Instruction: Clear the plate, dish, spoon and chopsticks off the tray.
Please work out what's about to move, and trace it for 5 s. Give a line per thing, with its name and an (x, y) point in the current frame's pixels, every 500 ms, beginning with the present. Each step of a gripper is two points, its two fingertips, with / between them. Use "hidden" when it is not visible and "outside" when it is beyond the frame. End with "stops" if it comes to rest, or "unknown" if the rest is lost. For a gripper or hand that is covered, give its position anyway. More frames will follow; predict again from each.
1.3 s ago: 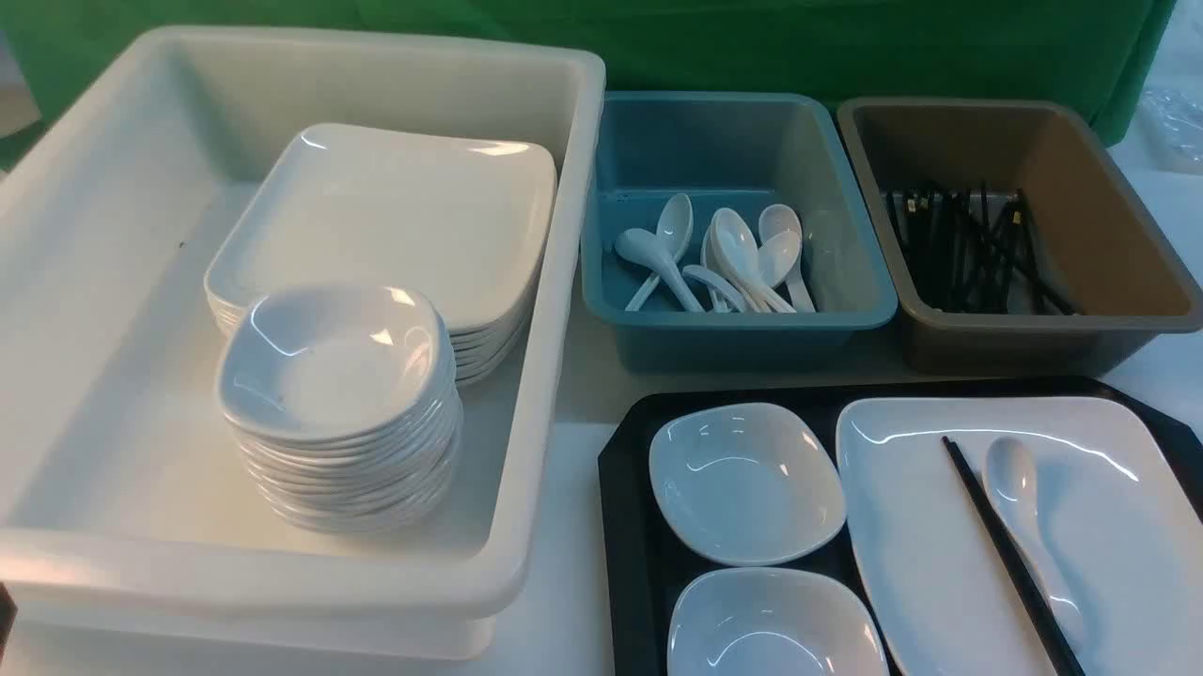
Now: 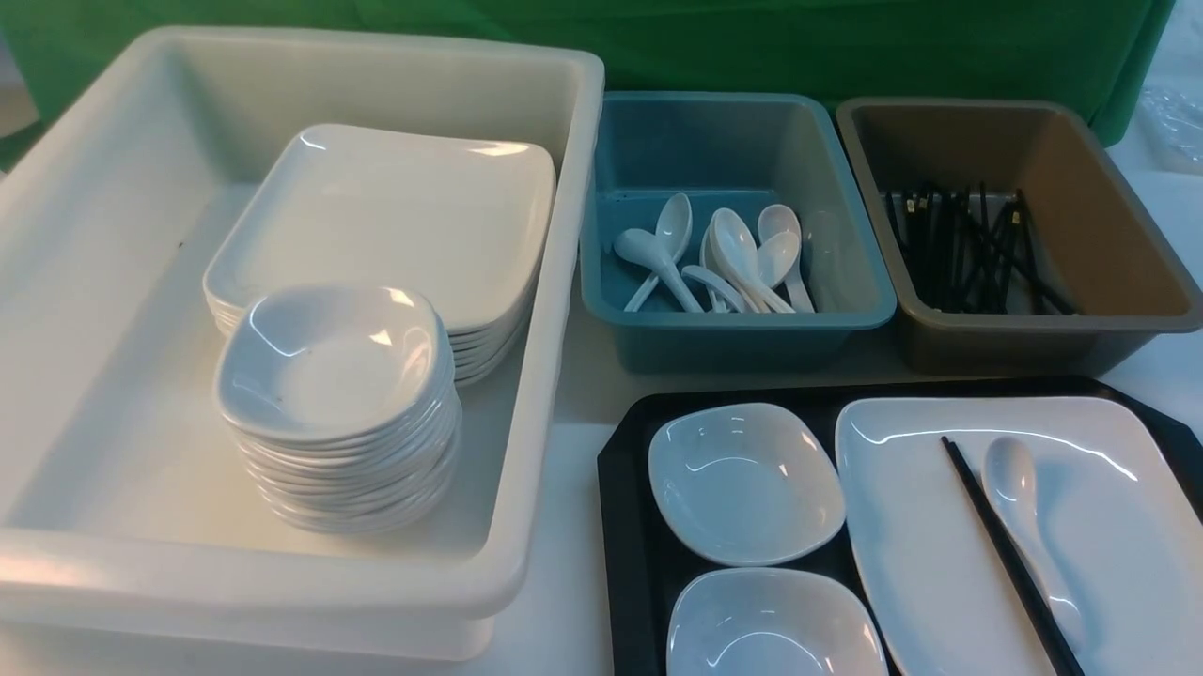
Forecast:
black chopsticks: (1017, 560) (1017, 560) (1017, 560) (1017, 560) (1017, 560) (1017, 560) (1016, 557) (1012, 542) (1045, 404) (1077, 103) (1048, 190)
white soup spoon: (1030, 530) (1030, 530) (1030, 530) (1030, 530) (1030, 530) (1030, 530) (1030, 530) hidden (1107, 535) stops
robot's left gripper: outside outside outside (332, 422)/(332, 422) (575, 598)/(575, 598) (716, 485)/(716, 485) (774, 502)/(774, 503) (776, 501)/(776, 501) (838, 353)/(838, 354) (873, 184)/(873, 184) (873, 155)/(873, 156)
robot's right gripper: outside outside outside outside (1069, 617)/(1131, 609) (1037, 666)/(1106, 661) outside outside (1044, 516)/(1069, 513) (1046, 183)/(1069, 185) (967, 226)/(997, 229)

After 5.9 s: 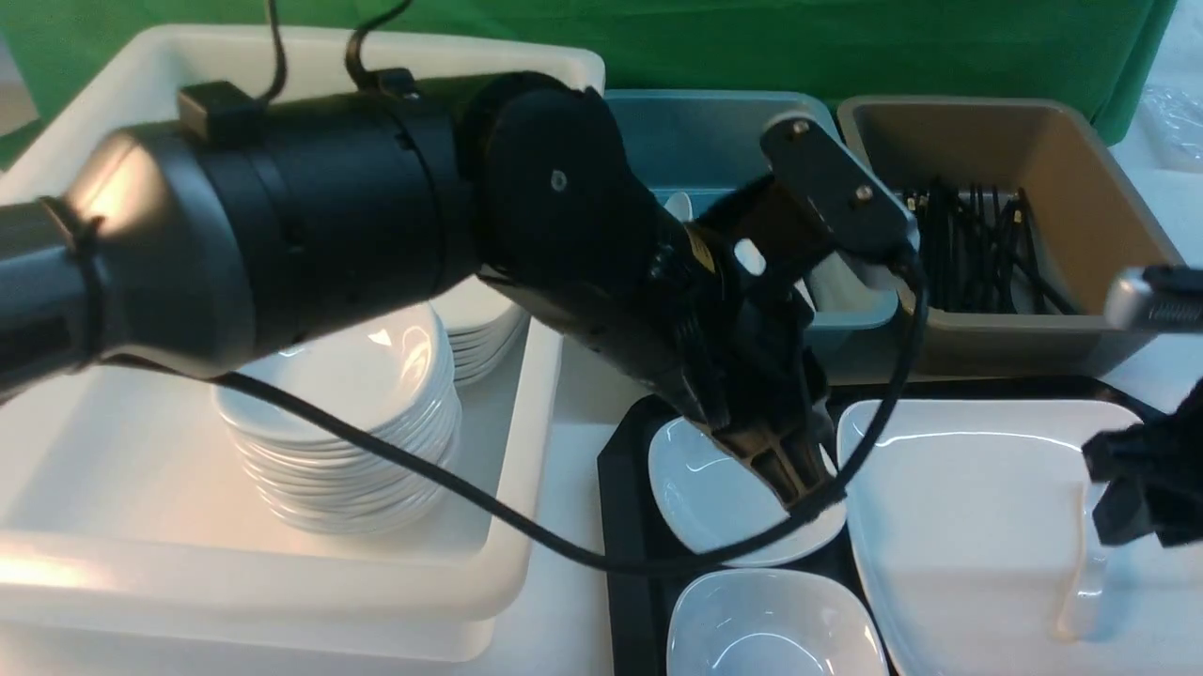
white soup spoon: (1107, 535) (1107, 535) (976, 430) (845, 325) (740, 242) (735, 253) (735, 253) (735, 253) hidden hidden hidden
small white dish: (776, 652) (776, 652) (776, 652) (776, 652) (776, 652) (776, 652) (776, 652) (772, 653) (765, 644) (772, 432) (572, 358)
robot's left gripper: (821, 429)/(821, 429) (904, 524)/(905, 524) (943, 387)/(943, 388) (666, 85)/(666, 85) (639, 158)/(639, 158) (742, 474)/(742, 475) (700, 572)/(718, 590) (683, 588)/(732, 637) (714, 603)/(724, 612) (746, 402)/(751, 405) (325, 196)/(330, 194)
robot's right gripper: (1100, 525)/(1158, 529) (1051, 592)/(1123, 601) (1064, 464)/(1092, 468) (820, 156)/(842, 156) (744, 215)/(796, 217) (931, 127)/(936, 126) (1152, 484)/(1157, 482) (1186, 574)/(1190, 570) (1180, 583)/(1184, 579) (1137, 506)/(1141, 500) (825, 298)/(827, 292)

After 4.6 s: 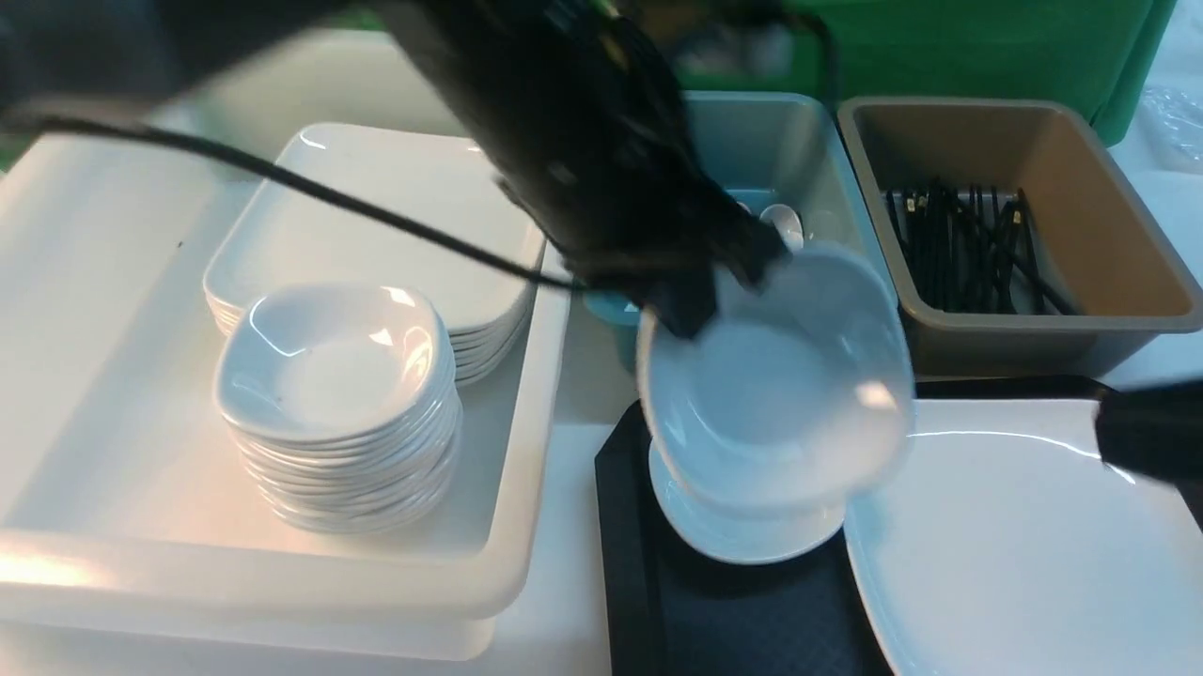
small white dish: (774, 379) (522, 352) (318, 336) (318, 353) stops
small white dish: (746, 483) (746, 483) (746, 483) (746, 483) (746, 483) (742, 481) (730, 477) (718, 473) (644, 322) (570, 170) (496, 19)
robot's left gripper: (697, 317)/(702, 319) (259, 218)/(263, 216) (229, 350)/(235, 345) (31, 245)/(130, 226) (574, 223)/(576, 223) (732, 506)/(756, 533) (705, 508)/(751, 587) (732, 530)/(746, 557) (734, 522)/(742, 536) (825, 329)/(829, 333) outside
robot's right gripper: (1112, 433)/(1115, 427) (729, 282)/(731, 277) (520, 296)/(523, 291) (810, 251)/(814, 246) outside (1196, 628)/(1201, 626) (1080, 566)/(1085, 564) (1043, 555)/(1047, 553) (1043, 547)/(1047, 545) (1120, 457)/(1123, 454) (1128, 313)/(1131, 310)

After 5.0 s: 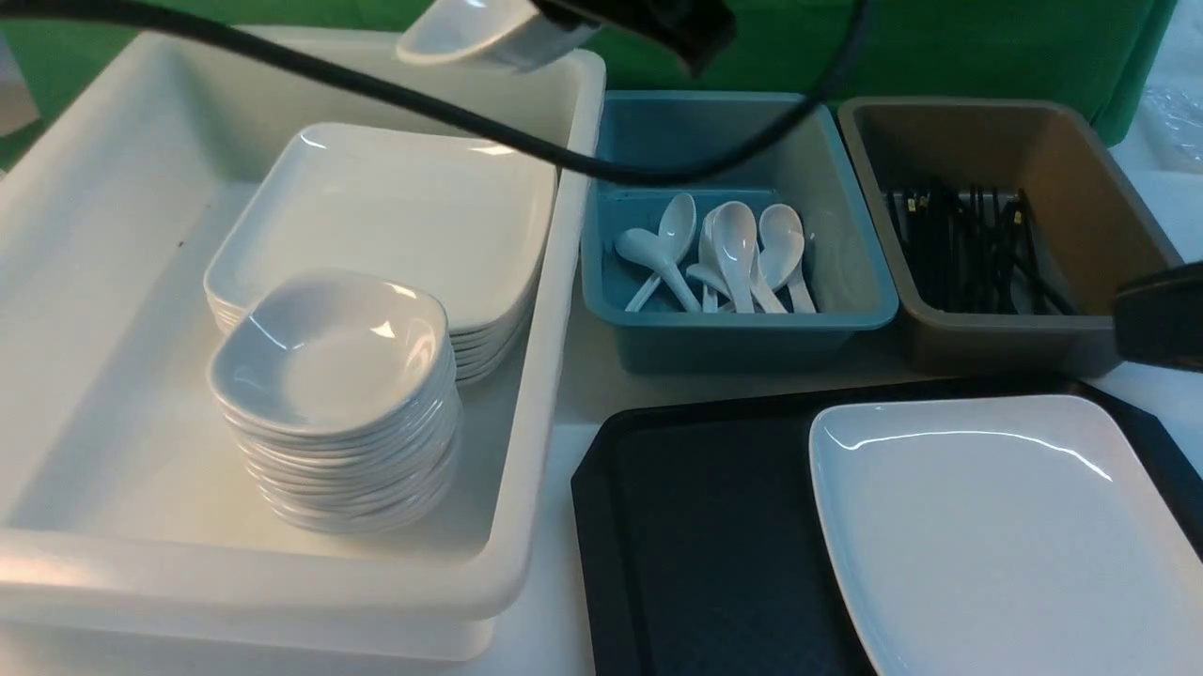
small white dish: (496, 19) (310, 323) (338, 347) (329, 346) stops
white square plate: (1011, 554) (1011, 554) (1011, 554) (1011, 554) (1011, 554) (1011, 554) (1011, 554) (1020, 550) (987, 520) (893, 405) (723, 201)
robot's left gripper: outside (381, 286)/(386, 289) (403, 310)/(423, 324) (394, 163)/(489, 200) (777, 361)/(778, 361) (811, 409)/(866, 431) (808, 436)/(870, 461) (841, 440)/(868, 447) (878, 360)/(885, 362) (828, 233)/(832, 235) outside
robot's right gripper: (1128, 313)/(1131, 310) (830, 278)/(834, 275) (721, 215)/(726, 213) (822, 211)/(827, 208) outside outside (1166, 500)/(1172, 498) (1156, 496)/(1163, 494) (1140, 429)/(1146, 427) (1172, 343)/(1178, 341) (1175, 194)/(1178, 193)

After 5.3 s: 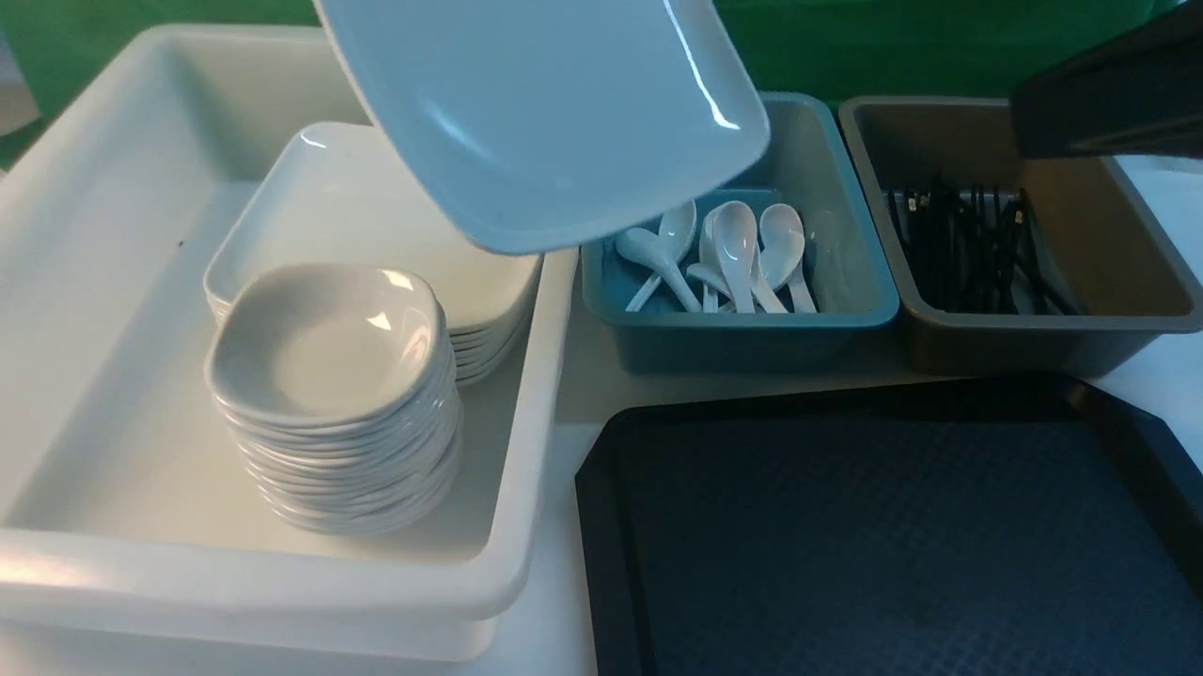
white square plate: (541, 66) (352, 75) (324, 136) (371, 183) (385, 229) stops
robot's left gripper: outside (119, 13)/(122, 10) (112, 113)/(114, 109) (206, 180)/(209, 177) (190, 251)/(240, 221) (101, 99)/(150, 92) outside (147, 421)/(148, 421) (139, 537)/(139, 537) (134, 534)/(134, 534) outside
robot's right gripper: (1029, 112)/(1032, 110) (710, 9)/(714, 7) (601, 61)/(606, 59) (582, 57)/(586, 55) (587, 74)/(591, 72) (651, 42)/(657, 39) outside outside outside stops

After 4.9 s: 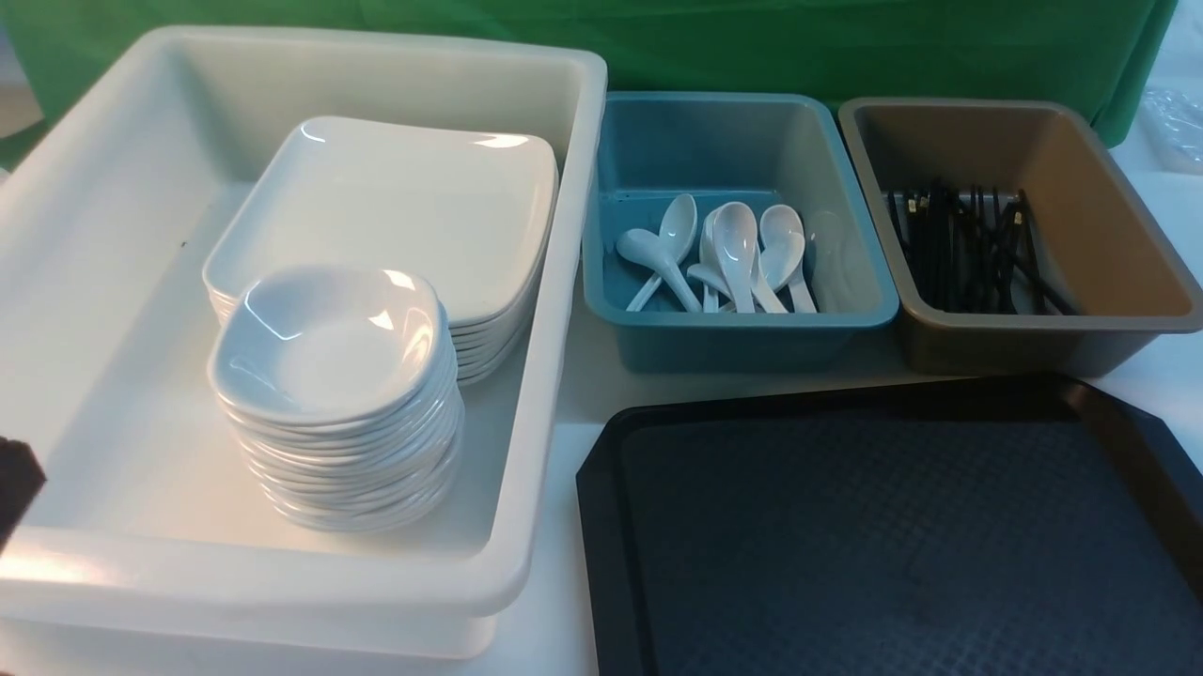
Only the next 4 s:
robot's left gripper: (12, 457)/(12, 457) outside outside/(0, 593) stops

